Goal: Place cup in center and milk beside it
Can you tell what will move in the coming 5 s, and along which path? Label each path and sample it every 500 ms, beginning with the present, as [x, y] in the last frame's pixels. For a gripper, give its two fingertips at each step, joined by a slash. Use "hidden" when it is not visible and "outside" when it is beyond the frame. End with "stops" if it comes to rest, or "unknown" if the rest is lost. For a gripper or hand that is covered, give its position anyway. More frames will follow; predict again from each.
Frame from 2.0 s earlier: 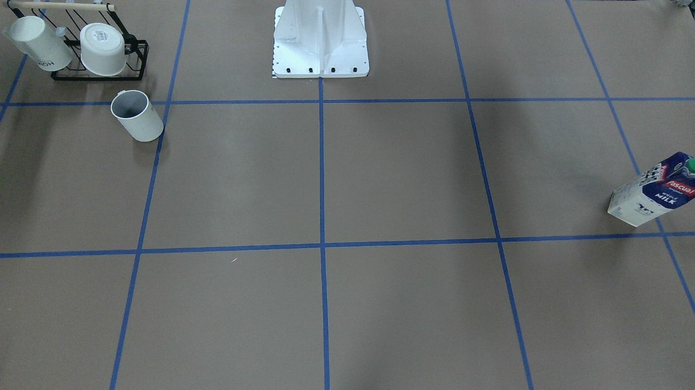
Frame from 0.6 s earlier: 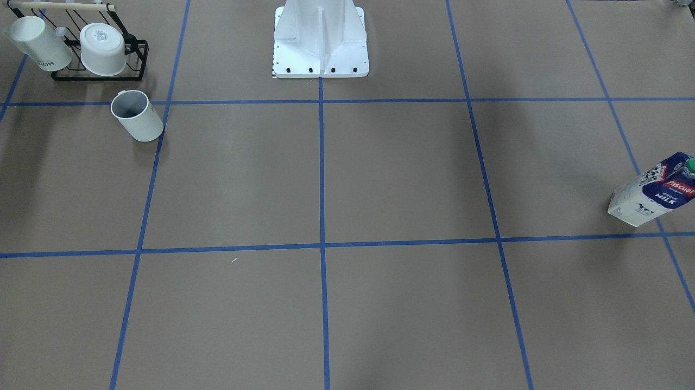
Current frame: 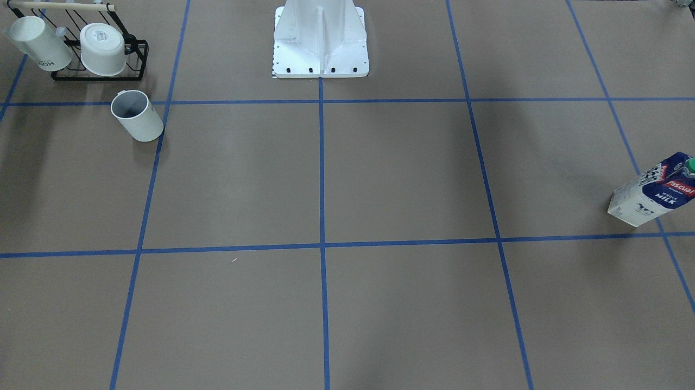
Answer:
white mug with grey interior: [138, 116] [138, 116] [138, 116] [138, 116] [138, 116] [138, 116] [138, 116] [138, 116] [157, 129] [180, 145] [202, 160]
robot's right gripper: outside outside outside [52, 145]/[11, 172] [104, 127]/[69, 155] [128, 119]/[97, 146] [131, 113]/[101, 140] [133, 115]/[110, 136] [125, 125]/[124, 126] [132, 129]/[130, 130] [179, 167]/[177, 168]

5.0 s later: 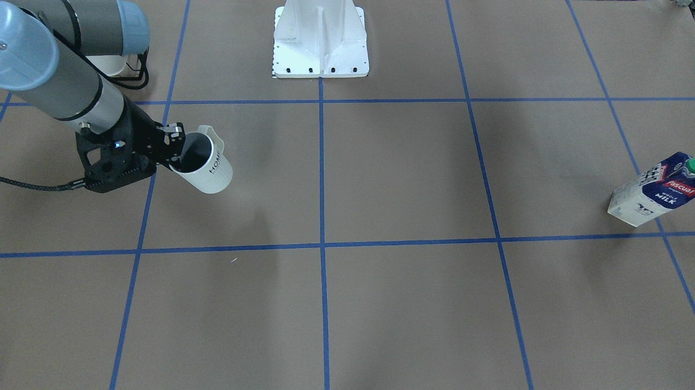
white mug with grey interior: [202, 160] [257, 206] [297, 239] [301, 240] stops
robot's left gripper: outside outside outside outside outside outside outside outside/[683, 157] outside/[672, 164] outside/[672, 170] outside/[667, 174]
robot's right gripper: [179, 167]/[177, 168] [253, 230]/[251, 230] [280, 238]/[278, 238] [296, 234]/[281, 235] [303, 233]/[258, 238] [217, 243]/[170, 244] [123, 250]/[75, 250] [109, 248]/[62, 248] [117, 239]/[70, 239] [120, 236]/[73, 237] [122, 234]/[75, 235]

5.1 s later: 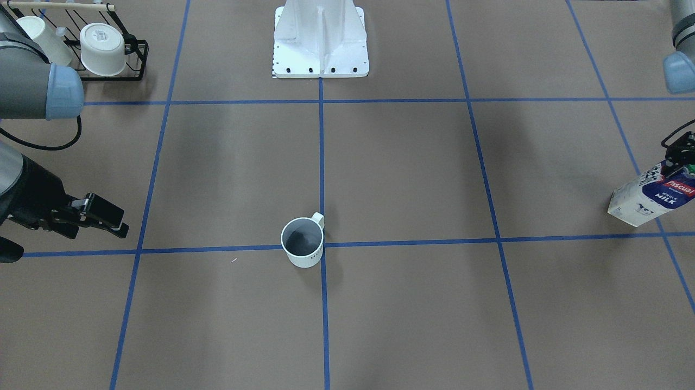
blue and white milk carton: [655, 190] [641, 197] [627, 204] [543, 210] [431, 216] [364, 219] [357, 220] [350, 222] stops
robot's left gripper: outside/[667, 175] outside/[671, 178] [689, 192]/[661, 182] [553, 208]/[529, 204] [435, 210]/[412, 209] [372, 213]/[349, 212] [365, 215]/[343, 215] [372, 218]/[329, 217] [399, 214]/[348, 212] [513, 185]/[468, 181] [659, 181]/[611, 173]
robot's right gripper: [124, 233]/[77, 235] [130, 232]/[83, 233] [130, 231]/[83, 232] [131, 231]/[85, 232] [130, 230]/[84, 231] [130, 230]/[84, 231] [130, 230]/[84, 231] [129, 228]/[83, 229] [108, 218]/[63, 221] [61, 224]/[16, 226] outside

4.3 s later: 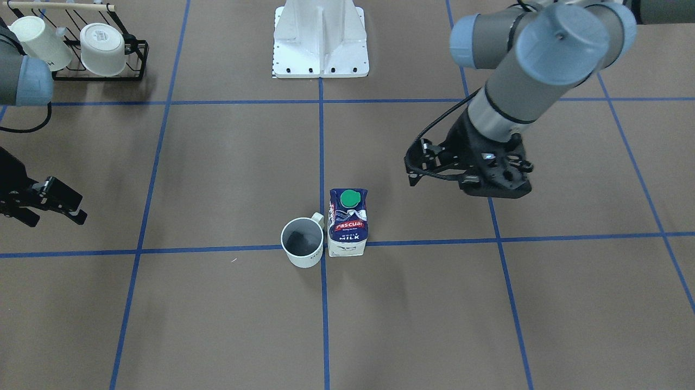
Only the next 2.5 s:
robot's left gripper: [455, 191]/[409, 187] [601, 186]/[554, 181] outside/[662, 166] outside outside outside
robot's right gripper: [83, 221]/[38, 223] [9, 226]/outside outside outside outside outside

